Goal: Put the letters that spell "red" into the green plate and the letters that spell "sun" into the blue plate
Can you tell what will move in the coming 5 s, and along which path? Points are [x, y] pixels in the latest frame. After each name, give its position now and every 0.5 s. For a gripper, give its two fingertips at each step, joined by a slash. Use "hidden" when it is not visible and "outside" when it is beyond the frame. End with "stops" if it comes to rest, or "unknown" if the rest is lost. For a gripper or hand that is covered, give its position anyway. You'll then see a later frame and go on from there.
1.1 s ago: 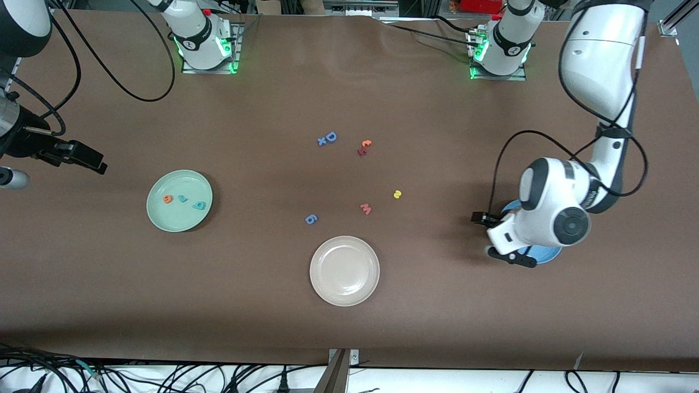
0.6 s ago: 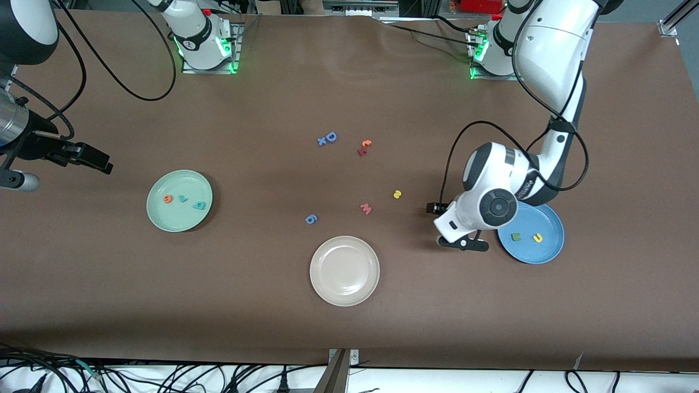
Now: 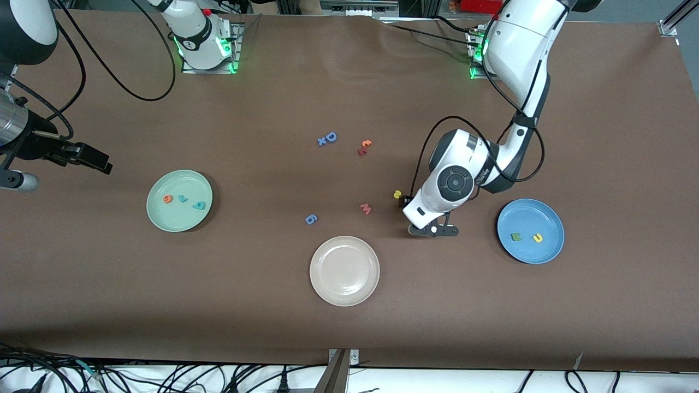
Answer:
robot's left gripper: [407, 206]/[436, 207] [390, 199]/[418, 199] [388, 194]/[415, 193] [385, 193]/[412, 193] [386, 191]/[406, 191] [388, 193]/[405, 193] [390, 194]/[403, 194] [392, 195]/[401, 194] stops

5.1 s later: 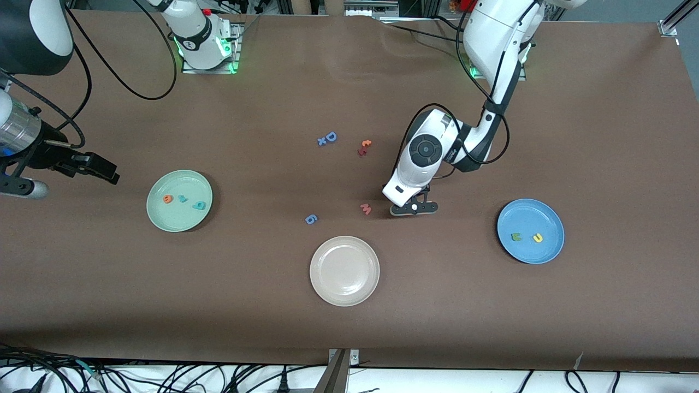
robot's left gripper: [397, 196]/[405, 196] [418, 204]/[426, 204] [465, 211]/[473, 212] [495, 216]/[504, 218] [522, 223]/[531, 226] [521, 229]/[541, 237] [524, 233]/[556, 246] [529, 233]/[563, 244] [526, 221]/[562, 230] [565, 189]/[606, 193] [597, 164]/[642, 167]

